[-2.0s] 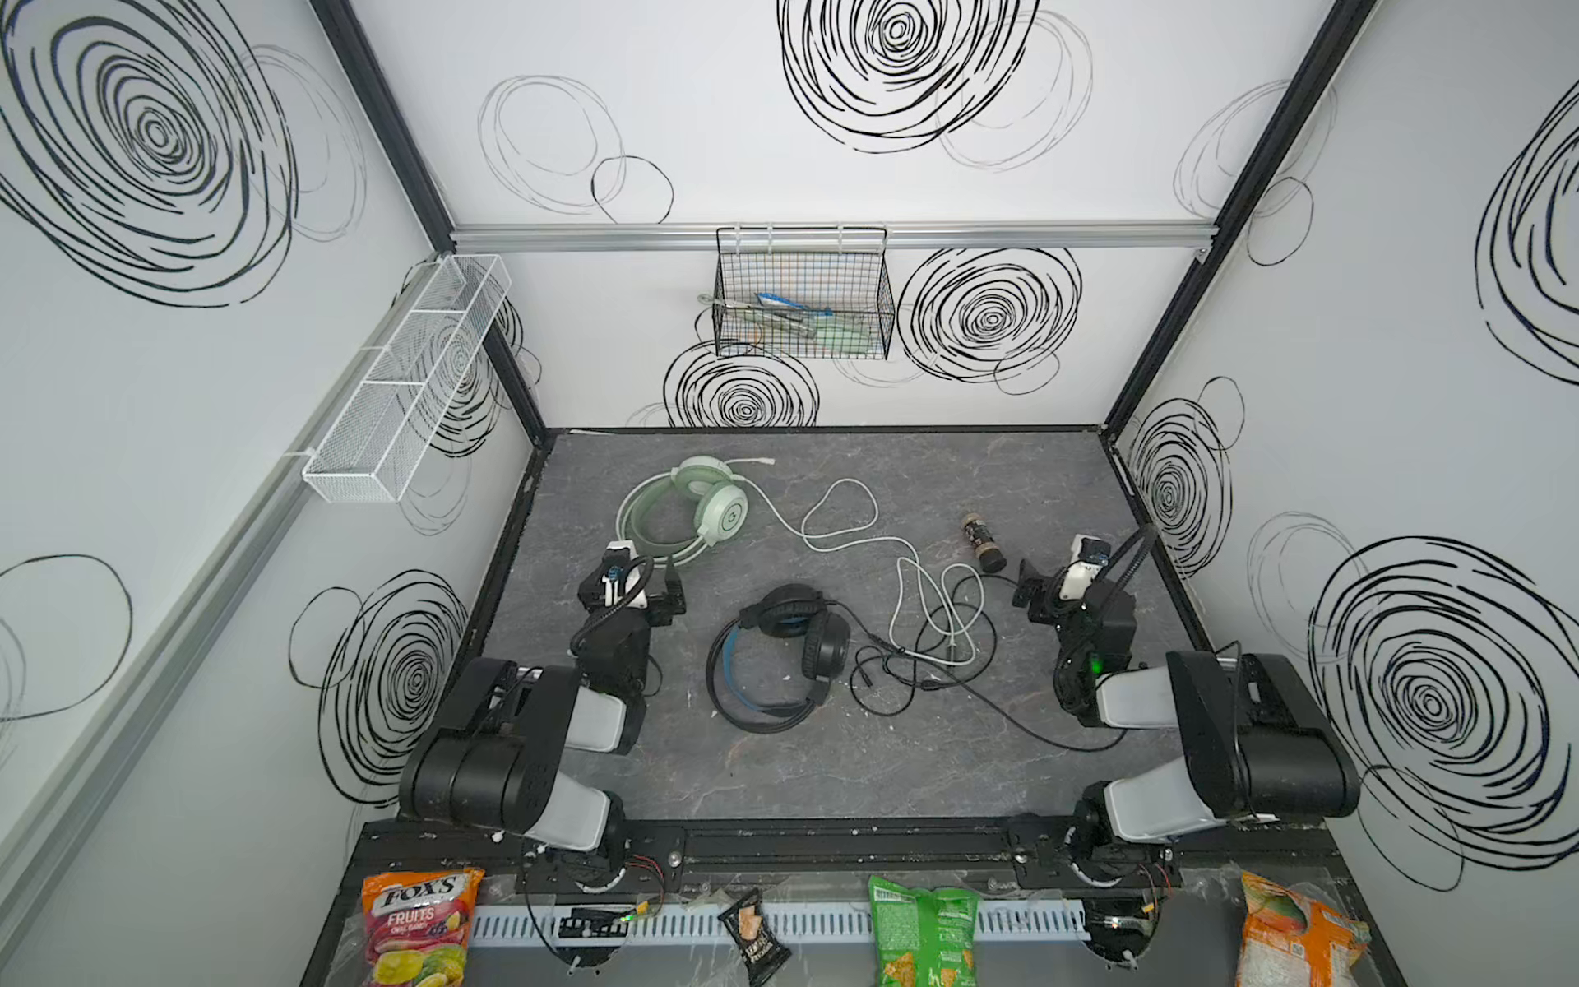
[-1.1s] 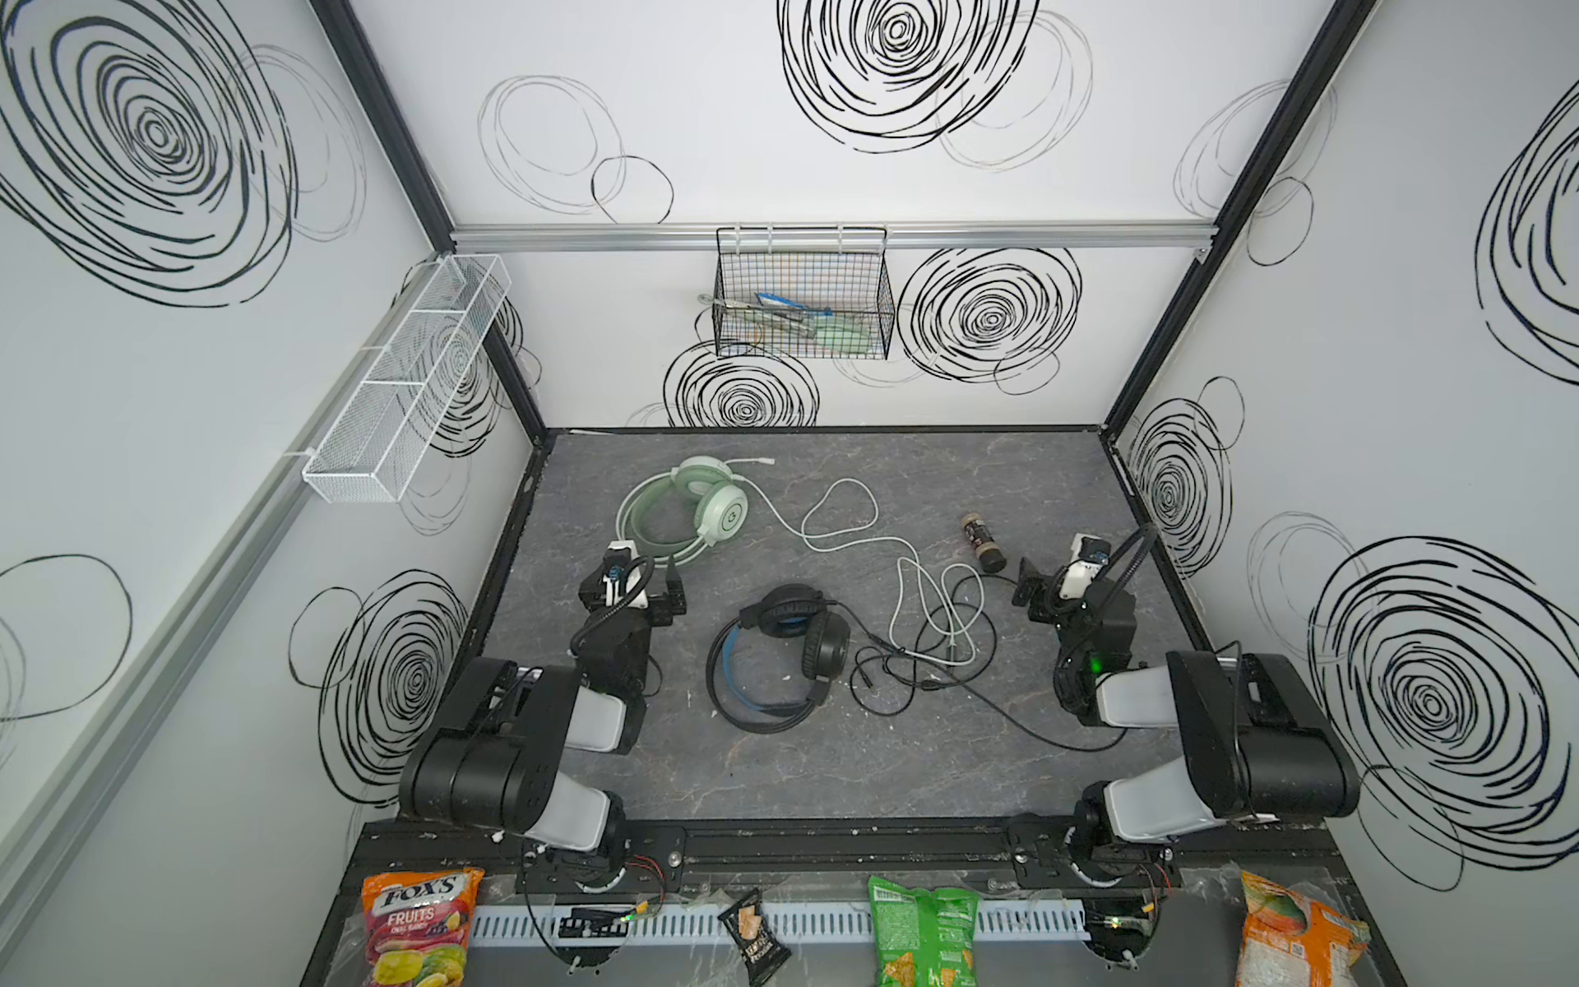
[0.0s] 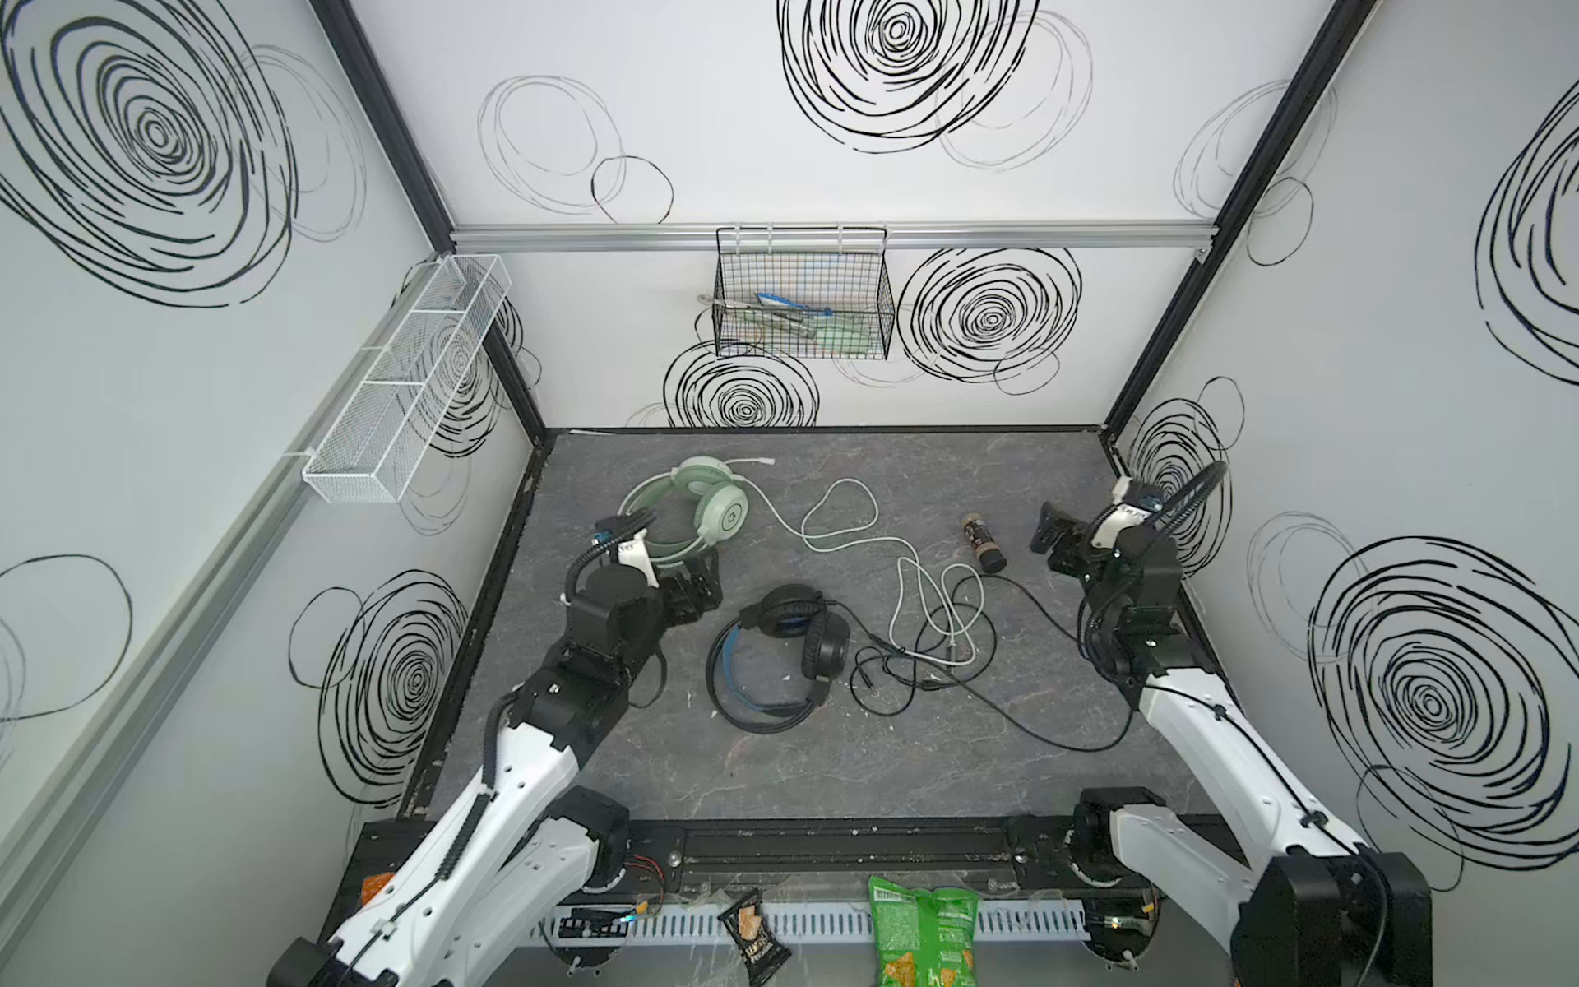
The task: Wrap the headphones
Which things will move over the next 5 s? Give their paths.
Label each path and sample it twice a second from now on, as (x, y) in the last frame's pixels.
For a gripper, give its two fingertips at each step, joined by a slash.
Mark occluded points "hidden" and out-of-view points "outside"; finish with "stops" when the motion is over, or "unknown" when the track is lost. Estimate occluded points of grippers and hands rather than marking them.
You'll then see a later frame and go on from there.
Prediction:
black and blue headphones: (777, 656) (777, 656) (777, 656) (781, 644) (788, 624) (792, 612) (793, 611) (794, 608) (794, 600) (793, 589) (794, 560)
robot's left gripper: (661, 572)/(716, 555) (703, 675)/(760, 656) (698, 709)/(755, 684) (716, 695)/(751, 680) (724, 650)/(727, 649) (705, 611)/(761, 606) (715, 639)/(753, 631) (727, 623)/(744, 618) (737, 619)/(740, 618) (730, 612)/(733, 611) (715, 545)/(718, 545)
robot's right gripper: (1041, 505)/(1102, 521) (911, 591)/(965, 578) (876, 596)/(928, 574) (879, 580)/(932, 555) (890, 571)/(946, 546) (892, 570)/(949, 545) (891, 571)/(947, 545) (888, 570)/(943, 542) (893, 568)/(949, 540) (901, 584)/(954, 558) (904, 565)/(950, 542)

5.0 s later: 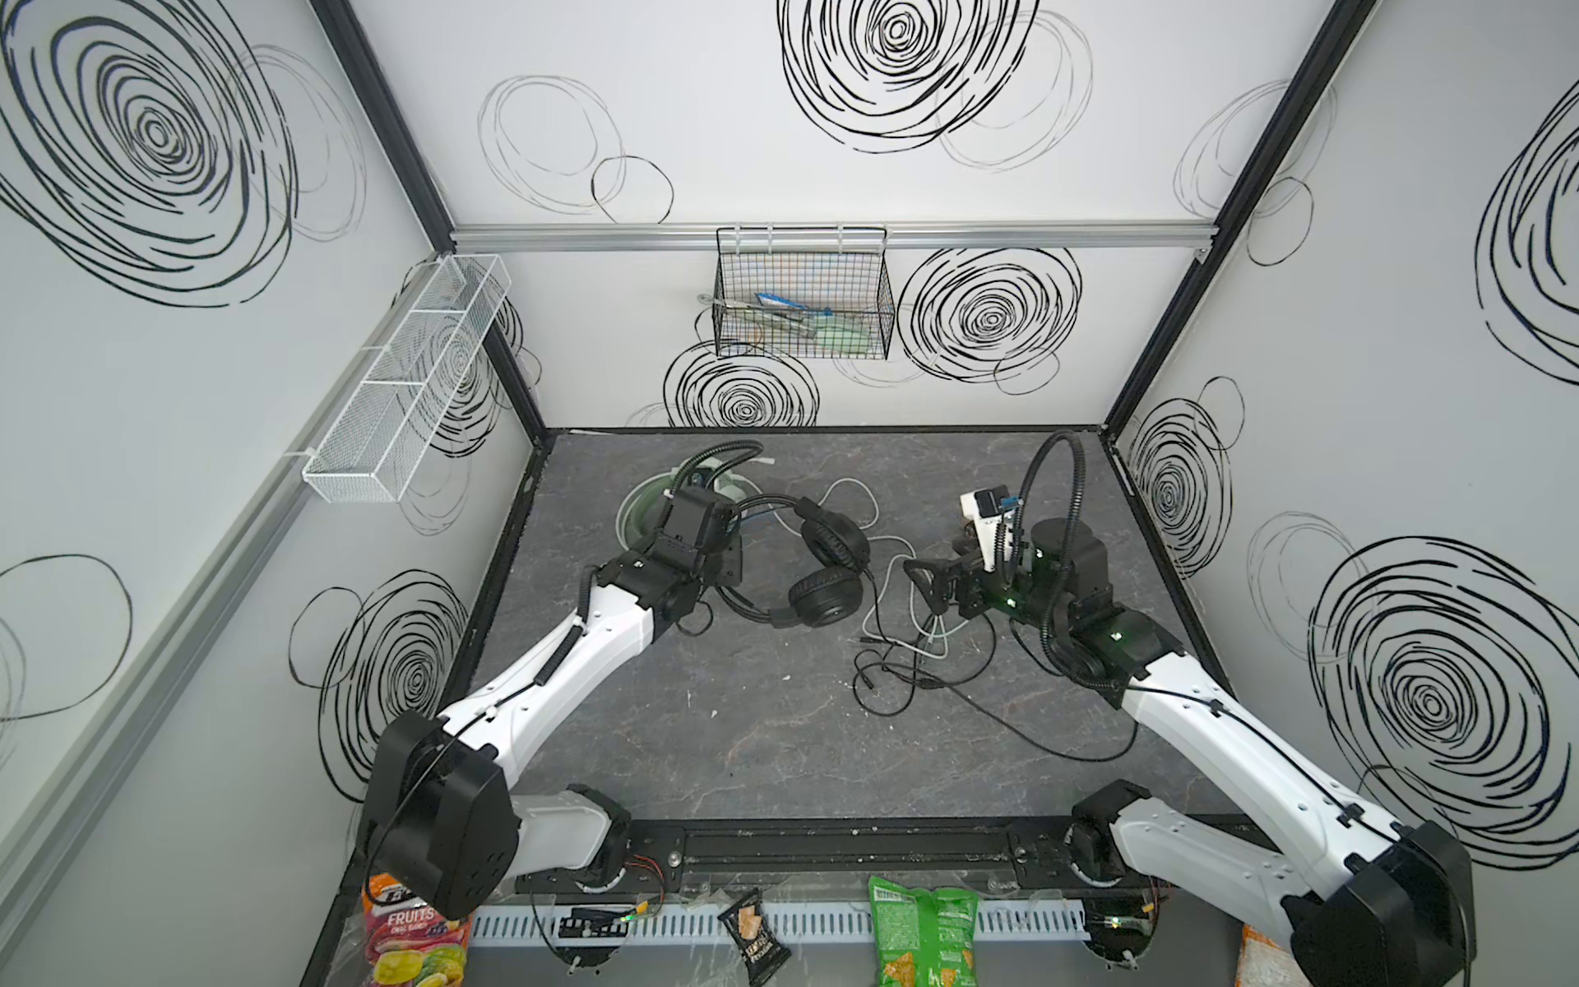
black and blue headphones: (794, 560) (799, 538) (812, 526) (816, 507) (817, 522) (817, 545) (817, 568) (812, 561) (822, 532) (824, 505) (821, 472)
robot's left gripper: (715, 545)/(718, 545) (715, 498)/(718, 499) (738, 468)/(741, 470) (746, 426)/(749, 429) (752, 411)/(756, 413) (770, 449)/(773, 451) (765, 477)/(768, 480) (755, 475)/(758, 478) (745, 444)/(749, 447) (734, 422)/(738, 424) (713, 394)/(717, 396)
robot's right gripper: (904, 565)/(950, 542) (909, 568)/(947, 528) (904, 598)/(934, 542) (893, 602)/(923, 541) (906, 601)/(940, 540) (904, 621)/(936, 560) (894, 642)/(924, 587) (876, 671)/(895, 606) (859, 673)/(879, 606) (853, 647)/(871, 600) (861, 643)/(875, 610)

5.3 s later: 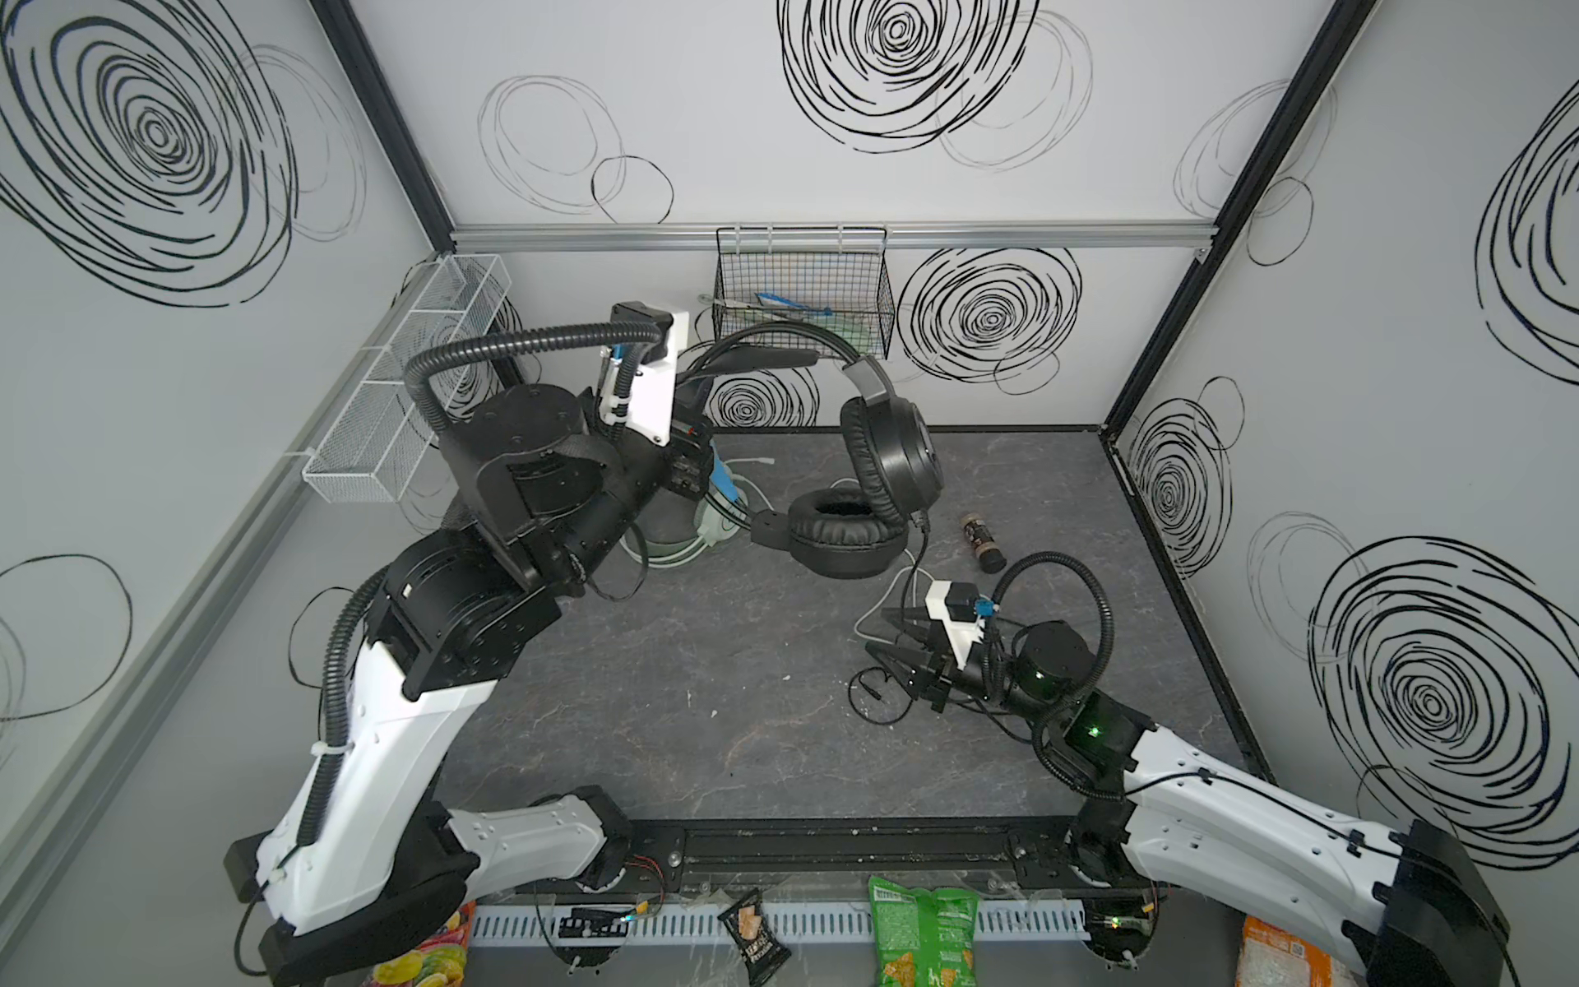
black and blue headphones: (819, 452) (814, 432) (799, 419) (762, 434) (747, 508) (745, 557) (749, 574) (760, 593) (785, 627) (815, 665) (831, 683)
robot's left gripper: (705, 378)/(710, 379) (696, 366)/(701, 367) (684, 363)/(689, 365) (653, 400)/(657, 400) (645, 483)/(648, 483) (658, 533)/(662, 533) (671, 541)/(674, 542) (680, 542)/(683, 543) (722, 558)/(725, 559) (763, 582)/(765, 584) (783, 589)/(785, 591)
robot's right gripper: (866, 646)/(880, 615) (861, 638)/(873, 615) (870, 624)/(870, 623) (908, 599)/(909, 598) (890, 601)/(891, 601) (868, 627)/(868, 626) (864, 605)/(865, 604) (859, 594)/(860, 593) (860, 578)/(861, 577) (863, 553)/(863, 553) (877, 545)/(887, 533)

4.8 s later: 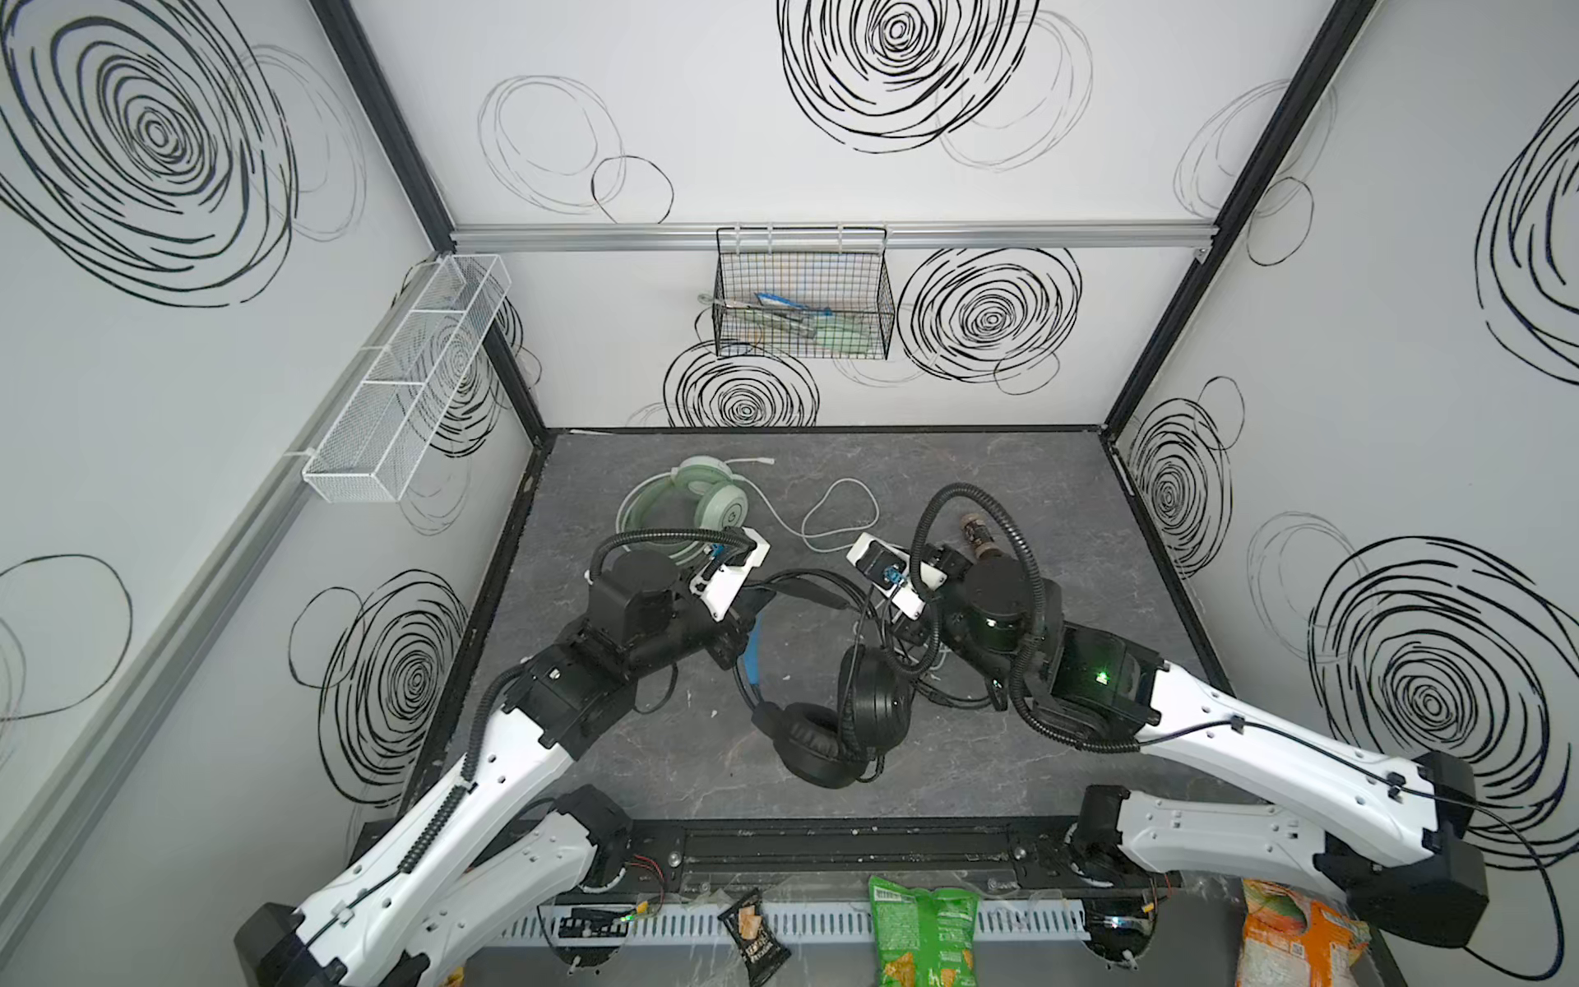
black and blue headphones: (826, 681) (838, 684) (842, 679) (835, 649) (828, 607) (825, 583) (820, 566) (808, 535) (793, 498) (777, 481) (776, 471)
black headphone cable: (908, 669) (913, 669) (911, 669) (904, 665) (897, 656) (895, 650) (893, 645) (887, 641) (879, 637) (867, 634) (862, 632)
robot's left gripper: (774, 590)/(776, 592) (791, 587)/(793, 589) (798, 576)/(800, 578) (777, 541)/(779, 543) (762, 515)/(764, 517) (758, 505)/(760, 506) (753, 498)/(755, 499) (733, 487)/(735, 487) (706, 474)/(708, 473) (681, 474)/(684, 473) (682, 474)/(685, 473)
robot's right gripper: (868, 550)/(875, 542) (873, 545)/(887, 528) (876, 559)/(897, 534) (856, 582)/(874, 558) (851, 591)/(861, 579) (839, 607)/(857, 585) (836, 603)/(845, 592) (838, 602)/(838, 601) (830, 615)/(831, 614) (816, 636)/(817, 634) (820, 629)/(820, 628)

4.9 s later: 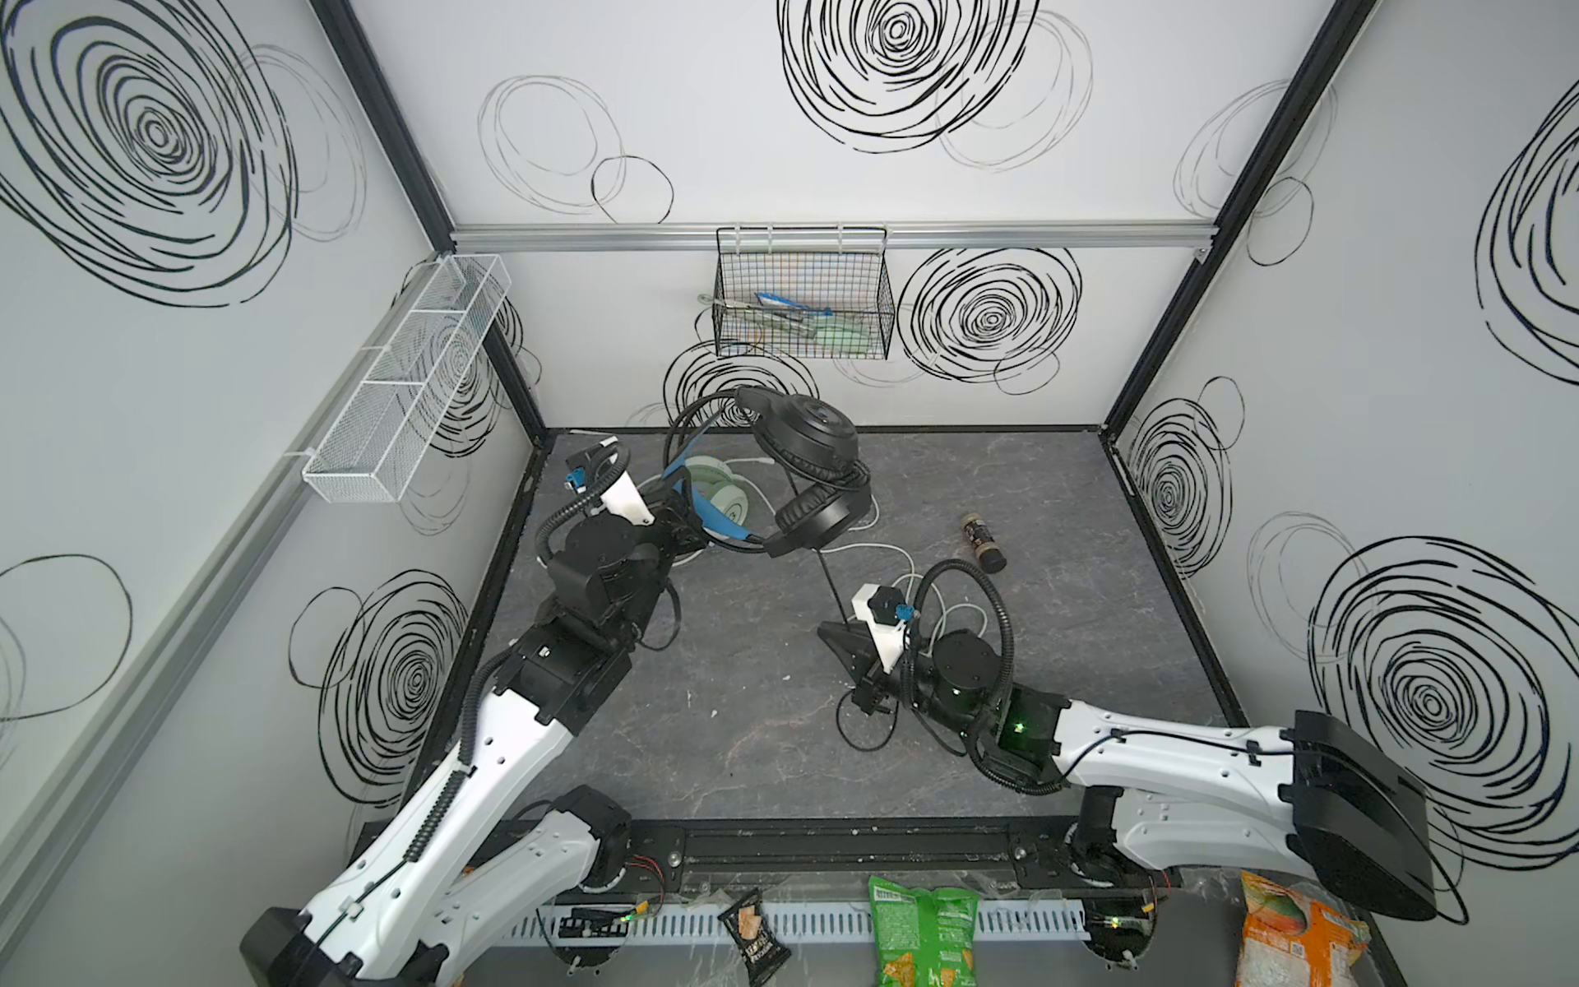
black and blue headphones: (775, 471) (780, 471) (782, 477) (802, 500) (819, 533) (830, 558) stops
black headphone cable: (864, 632) (856, 632) (852, 636) (851, 641) (863, 651) (872, 664) (877, 668) stops
robot's left gripper: (680, 473)/(683, 472) (690, 476)/(693, 475) (685, 480)/(688, 479) (697, 486)/(701, 485) (723, 507)/(727, 508) (755, 526)/(758, 528) (762, 525)/(765, 526) (776, 521)/(779, 522) stops
robot's right gripper: (819, 630)/(820, 629) (798, 627)/(799, 626) (778, 649)/(779, 647) (783, 654)/(784, 653) (795, 638)/(797, 637) (823, 631)/(824, 630) (841, 617)/(842, 616) (859, 603)/(860, 602) (865, 588)/(872, 583) (879, 585)/(885, 580) (859, 595)/(863, 590)

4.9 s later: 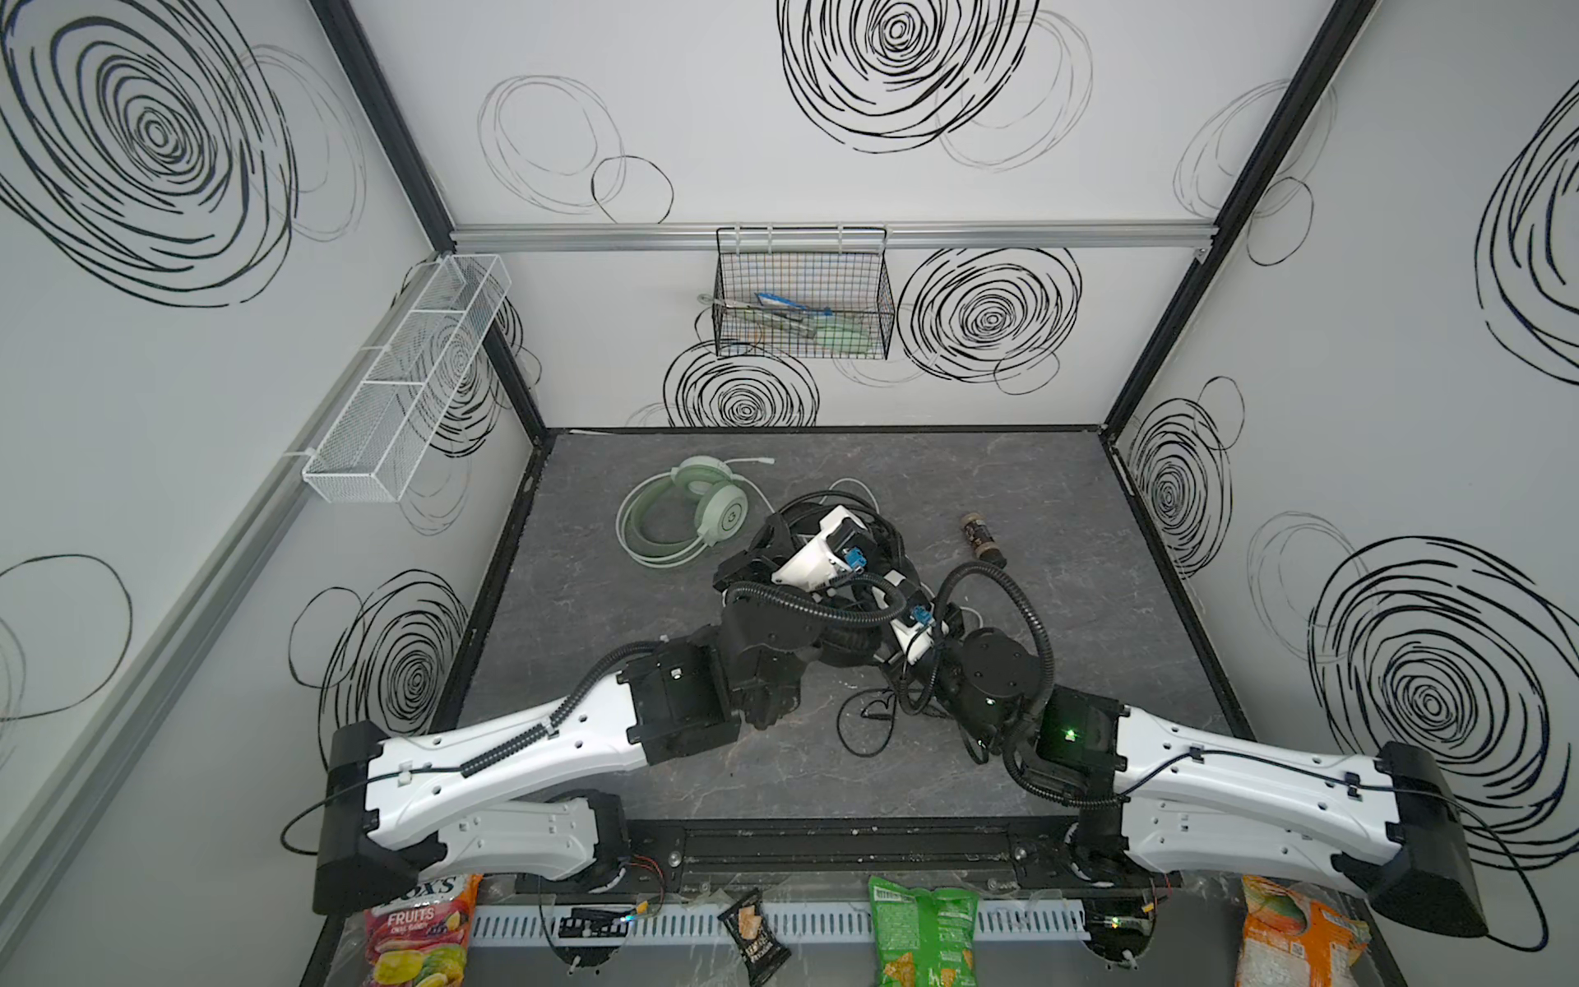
black and blue headphones: (834, 575) (826, 545) (826, 569) (821, 598) (820, 627) (819, 651) (822, 649) (826, 664) (830, 658) stops
black headphone cable: (888, 671) (886, 664) (888, 669) (890, 670) (898, 661) (908, 651) (910, 644) stops
robot's left gripper: (776, 517)/(779, 519) (765, 492)/(768, 493) (772, 507)/(775, 508) (769, 531)/(771, 533) (765, 549)/(767, 552) (765, 561)/(767, 563) stops
robot's right gripper: (865, 592)/(870, 587) (860, 604)/(864, 600) (881, 601)/(885, 597) (899, 589)/(907, 582) (918, 556)/(927, 549) (934, 528)/(945, 522) (936, 517)/(945, 512) (938, 512)/(943, 509) (958, 509)/(961, 508) (972, 516)/(972, 516) (950, 519)/(958, 516)

